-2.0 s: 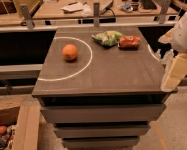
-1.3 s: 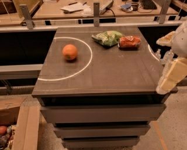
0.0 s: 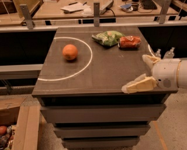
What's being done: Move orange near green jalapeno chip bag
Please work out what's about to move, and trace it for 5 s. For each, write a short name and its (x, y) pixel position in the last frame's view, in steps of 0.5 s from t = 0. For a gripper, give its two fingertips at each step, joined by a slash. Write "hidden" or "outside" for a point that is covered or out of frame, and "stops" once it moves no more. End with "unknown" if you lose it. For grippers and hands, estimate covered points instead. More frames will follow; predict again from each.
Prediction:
robot gripper: (124, 89)/(144, 57) (122, 87)/(143, 55) (117, 85)/(139, 55) (108, 83)/(131, 54) (96, 80)/(119, 53) (84, 78)/(108, 52) (75, 76)/(99, 50) (68, 71)/(93, 48) (65, 66)/(87, 47) (62, 61)/(81, 46) (64, 56)/(82, 44)

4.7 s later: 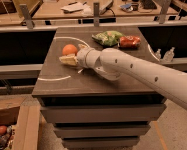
orange: (70, 52) (75, 50) (80, 47) (86, 46) (95, 47) (104, 47) (108, 48) stops
robot gripper: (60, 59)/(79, 45) (66, 55)/(83, 43) (71, 52)/(87, 41) (78, 49)/(93, 40) (87, 50)/(102, 41) (96, 51)/(112, 42) (99, 51)/(115, 43) (99, 51)/(115, 43) (98, 52)/(116, 43) (96, 54)/(119, 43) (95, 56)/(122, 44)

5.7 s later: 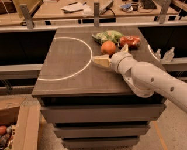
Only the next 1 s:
robot gripper: (93, 59)/(127, 45) (97, 61)/(133, 47) (104, 63)/(142, 50)

